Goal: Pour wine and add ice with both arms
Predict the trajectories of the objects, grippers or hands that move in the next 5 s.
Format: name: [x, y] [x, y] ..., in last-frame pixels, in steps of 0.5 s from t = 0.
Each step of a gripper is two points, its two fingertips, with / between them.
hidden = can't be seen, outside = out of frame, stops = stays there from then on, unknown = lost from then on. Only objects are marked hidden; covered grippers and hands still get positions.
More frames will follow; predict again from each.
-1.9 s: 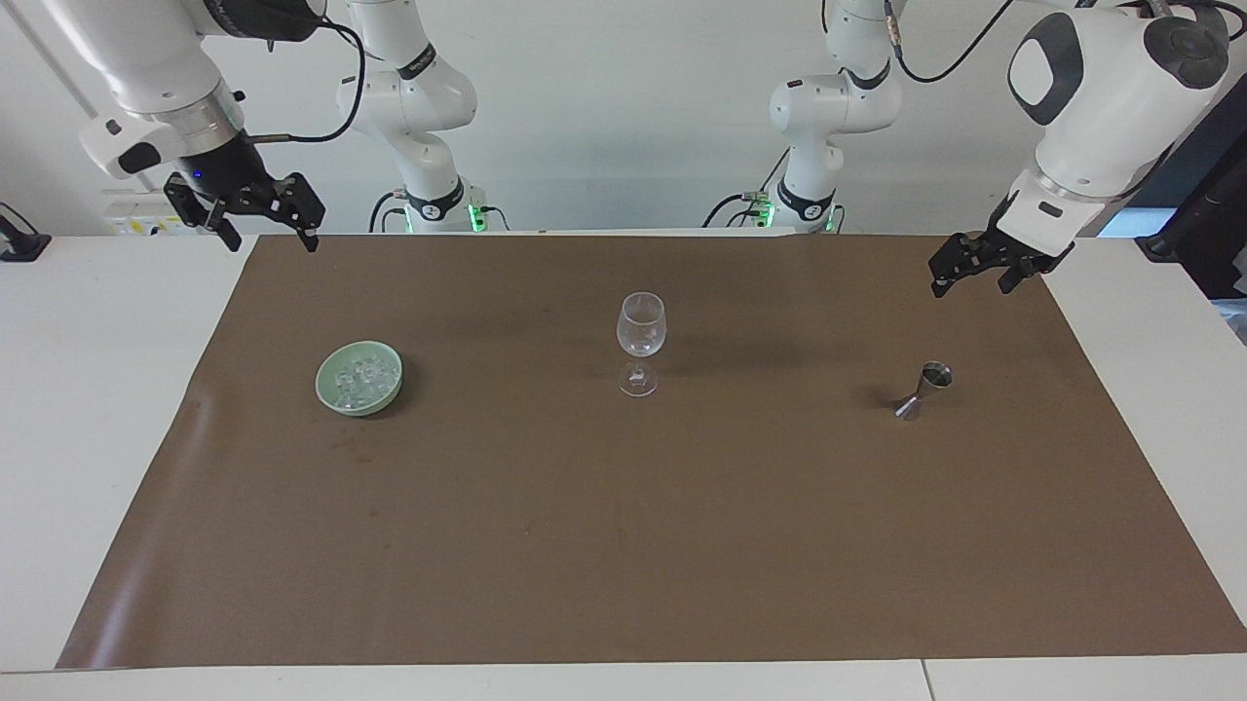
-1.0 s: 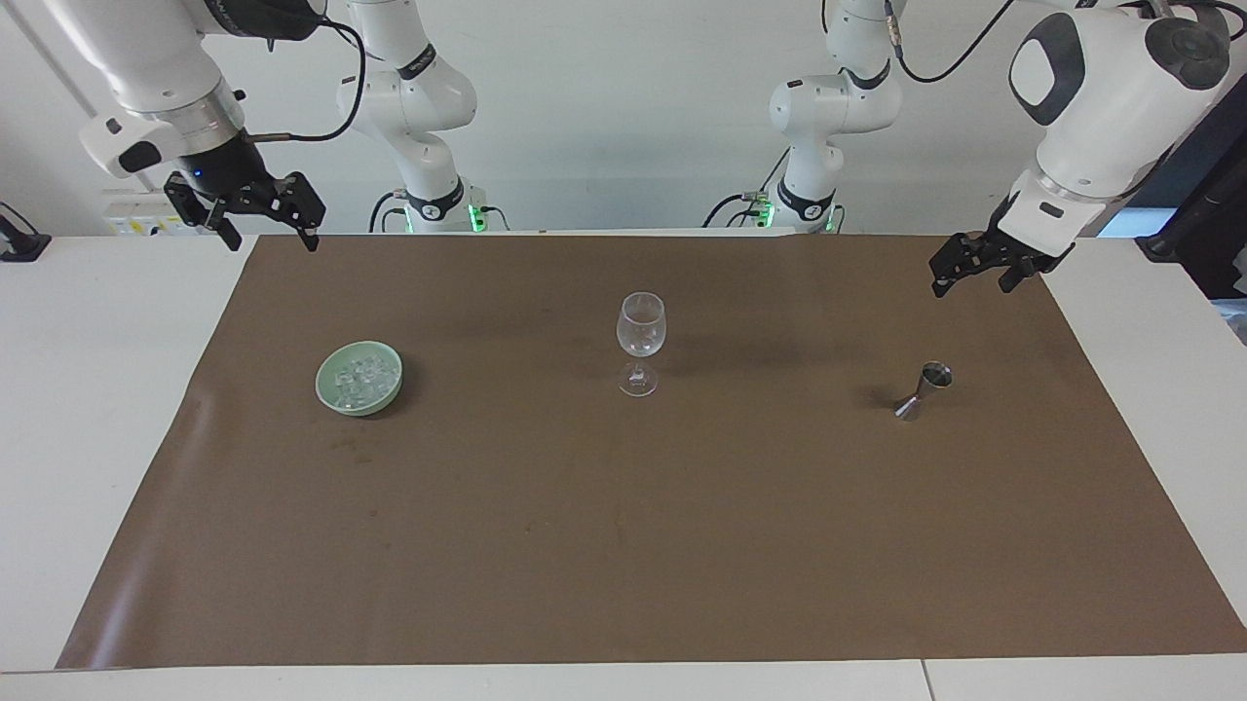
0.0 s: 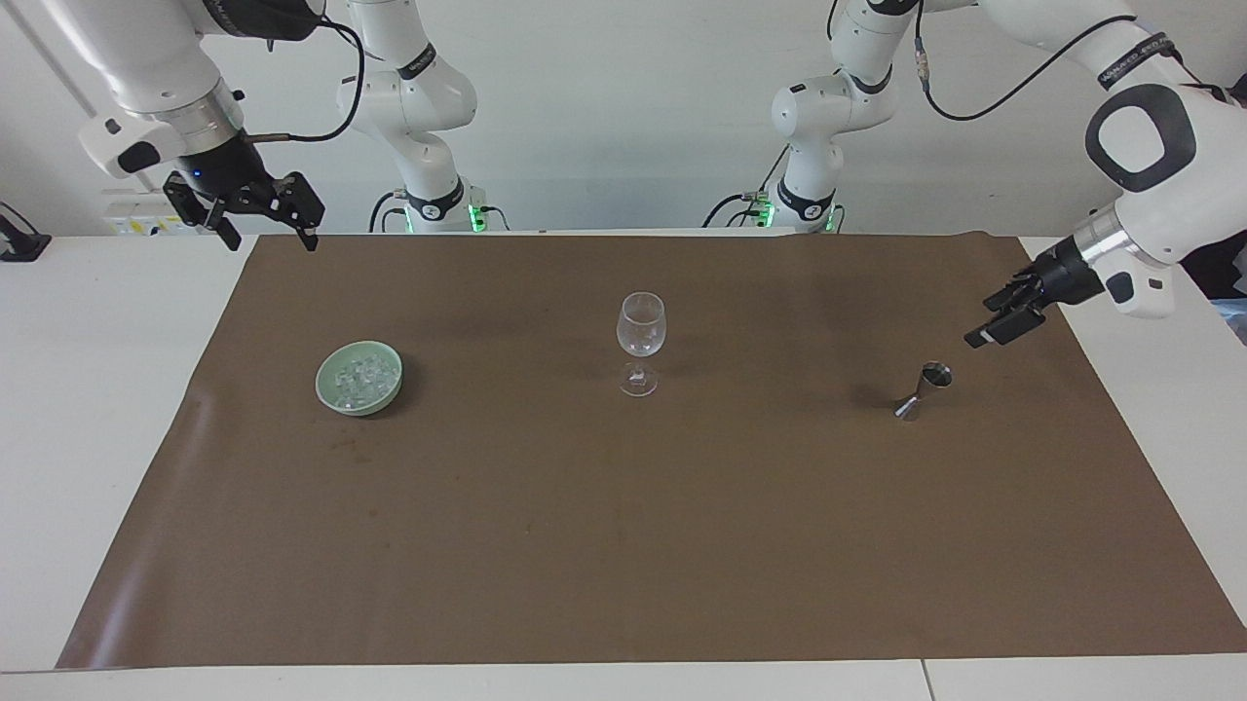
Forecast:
robot's left gripper: [973, 342]/[989, 308] [1036, 419]/[1005, 368] [1046, 442]/[1010, 392] [1010, 431]/[981, 382] [1004, 425]/[972, 378] [972, 416]/[938, 374] [938, 430]/[903, 389] [937, 430]/[903, 391] [940, 427]/[905, 389] [939, 426]/[904, 388] [918, 414]/[910, 404]

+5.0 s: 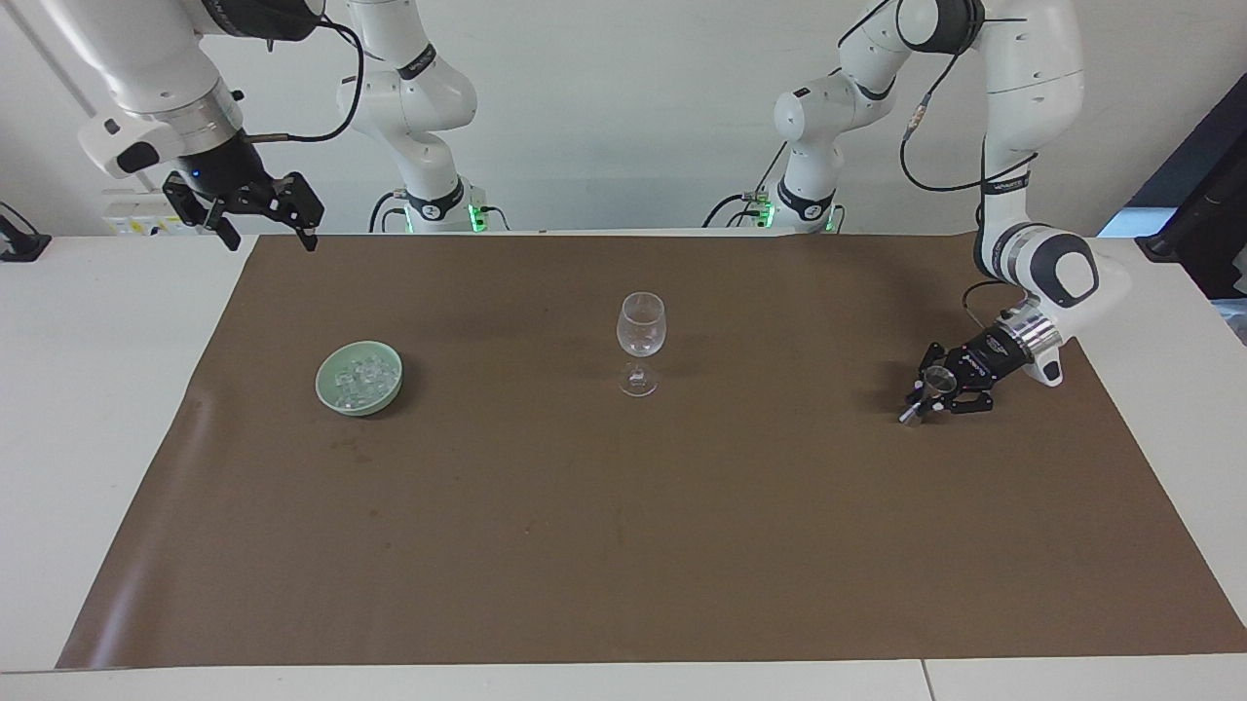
steel jigger: [928, 393] [922, 388] [879, 345] [789, 294] [722, 292] [692, 298] [689, 304] [689, 307] [687, 305] stops
robot's left gripper: [920, 415]/[909, 403] [916, 406]/[908, 396] [865, 362]/[859, 351] [774, 307]/[772, 296] [708, 307]/[707, 296] [691, 317]/[690, 307] [689, 324]/[688, 314] [688, 326]/[688, 317] [691, 323]/[693, 315] stops
robot's right gripper: [238, 245]/[310, 246] [238, 245]/[310, 246] [238, 245]/[310, 246] [238, 245]/[309, 246] [237, 245]/[309, 246] [237, 245]/[309, 246] [237, 245]/[309, 246] [235, 245]/[307, 246] [240, 239]/[312, 240] [293, 292]/[355, 289] [312, 344]/[368, 339]

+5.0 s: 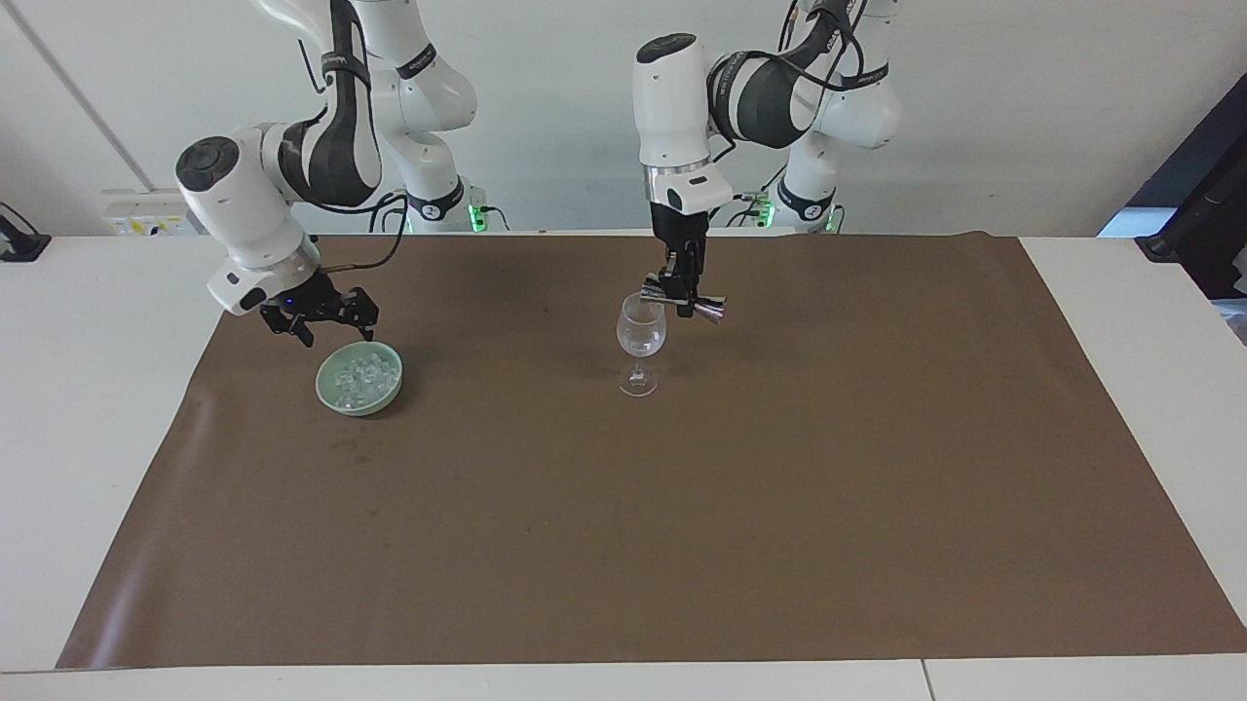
steel jigger: [682, 298] [698, 305] [752, 324] [856, 364] [917, 401] [949, 429] [956, 440] [957, 429] [943, 406] [926, 393] [924, 393]
robot's left gripper: [686, 316]/[690, 309] [699, 321]/[701, 314] [738, 338]/[736, 328] [850, 383]/[842, 372] [916, 425]/[907, 415] [945, 448]/[935, 439] [947, 461]/[937, 451] [951, 450]/[941, 441] [932, 419]/[923, 410] [923, 408]/[902, 383] [953, 395]/[928, 357]
robot's right gripper: [312, 341]/[368, 336] [327, 367]/[372, 360] [338, 376]/[375, 370] [354, 379]/[383, 374] stops

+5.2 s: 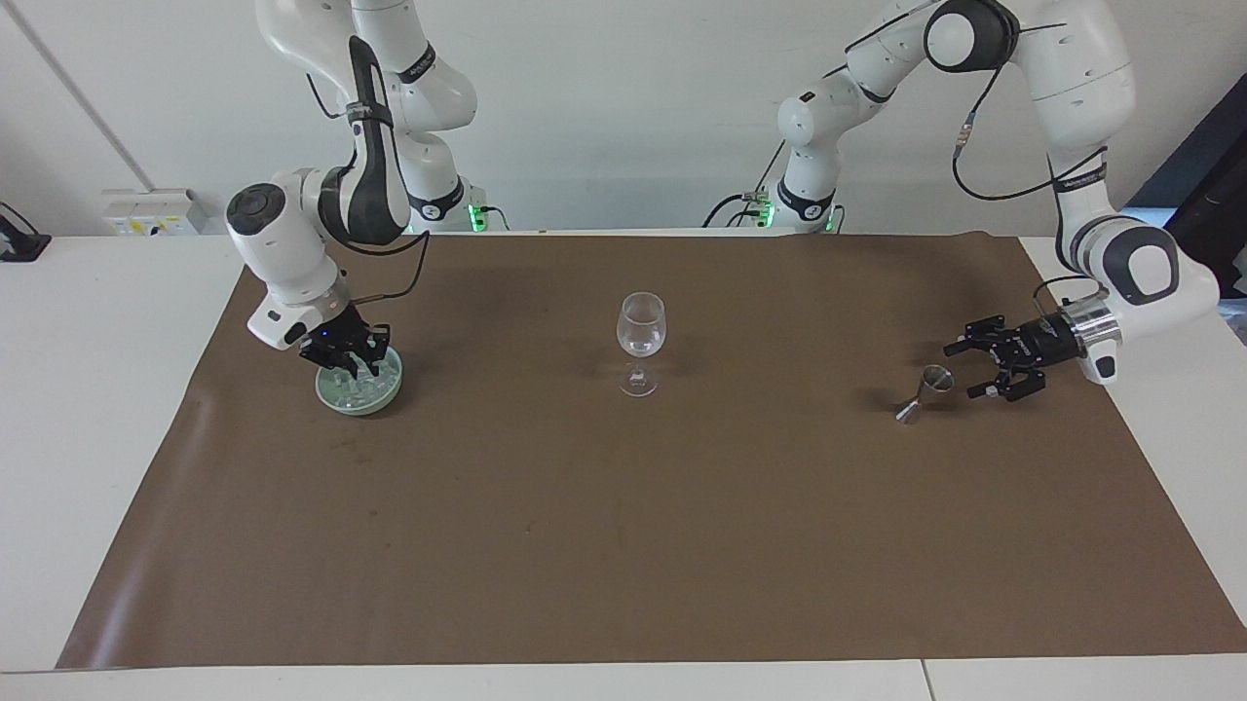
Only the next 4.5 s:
clear ice cube: [366, 374] [410, 344] [587, 303] [651, 296] [645, 305] [642, 331] stops
robot's left gripper: [973, 393]/[952, 355] [1021, 381]/[1015, 358] [996, 345]/[1027, 332] [934, 310]/[992, 306] [937, 281]/[1000, 279] [933, 270]/[997, 268] stops
robot's right gripper: [359, 377]/[374, 374] [401, 343]/[419, 341] [580, 302]/[598, 301] [643, 296]/[661, 295] [638, 303]/[655, 302] [636, 296]/[663, 294] [586, 304]/[626, 304] [403, 302]/[468, 304] [261, 268]/[327, 271] [235, 263]/[304, 264]

